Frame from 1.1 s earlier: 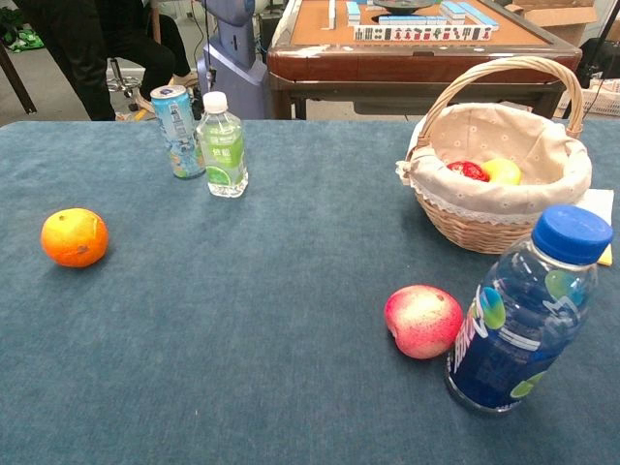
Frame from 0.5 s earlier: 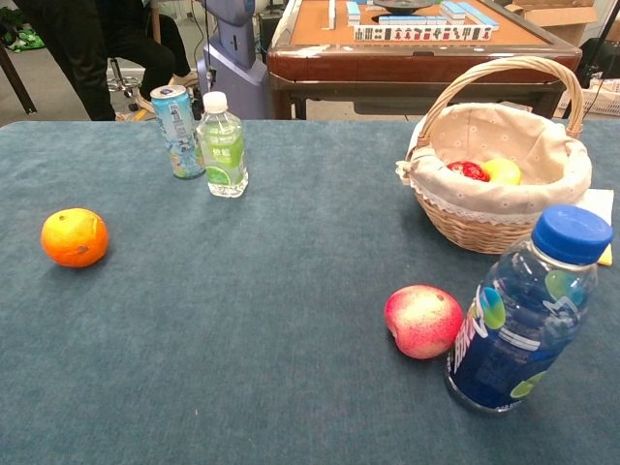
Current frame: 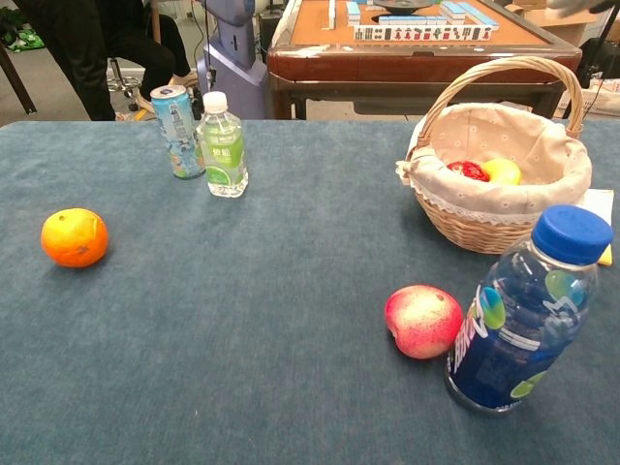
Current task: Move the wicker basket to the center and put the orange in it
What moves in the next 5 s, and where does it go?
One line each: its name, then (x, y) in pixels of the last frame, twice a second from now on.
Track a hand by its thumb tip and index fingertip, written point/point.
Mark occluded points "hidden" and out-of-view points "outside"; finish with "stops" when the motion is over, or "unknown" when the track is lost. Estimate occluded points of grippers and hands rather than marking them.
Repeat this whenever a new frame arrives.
wicker basket: (497, 165) (497, 165) (497, 164) (481, 159) (408, 153) (322, 168) (277, 191) stops
dark red apple: (467, 181) (467, 181) (466, 180) (450, 175) (379, 171) (301, 187) (256, 212) stops
yellow banana: (501, 180) (501, 180) (501, 179) (487, 173) (417, 171) (336, 185) (291, 205) stops
right robot hand: outside (495, 104)/(461, 34) (457, 108)/(447, 88) (443, 88)/(444, 69) (369, 74)/(373, 52) (281, 91)/(283, 68) (264, 105)/(251, 72) (351, 86)/(327, 18) (429, 73)/(405, 12) outside outside

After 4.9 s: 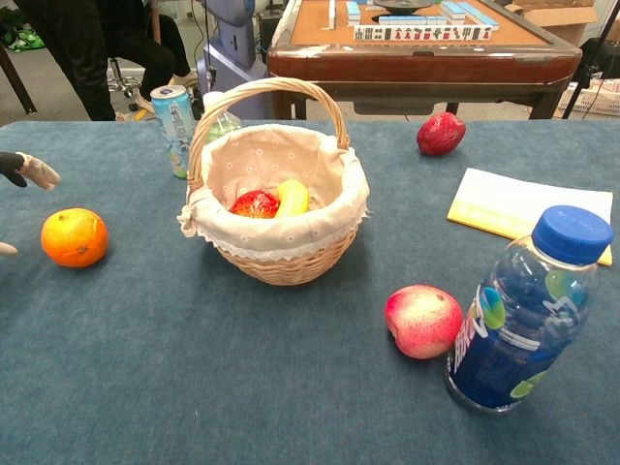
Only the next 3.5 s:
orange: (75, 237) (75, 237) (70, 218) (82, 156) (135, 124) (187, 130) (230, 152) (252, 168)
left robot hand: (15, 252)/(57, 180) (48, 258)/(78, 208) (45, 236)/(66, 188) (59, 176)/(75, 124) (114, 142)/(120, 93) (159, 137)/(166, 94) (169, 132)/(180, 87) (123, 136)/(136, 87)

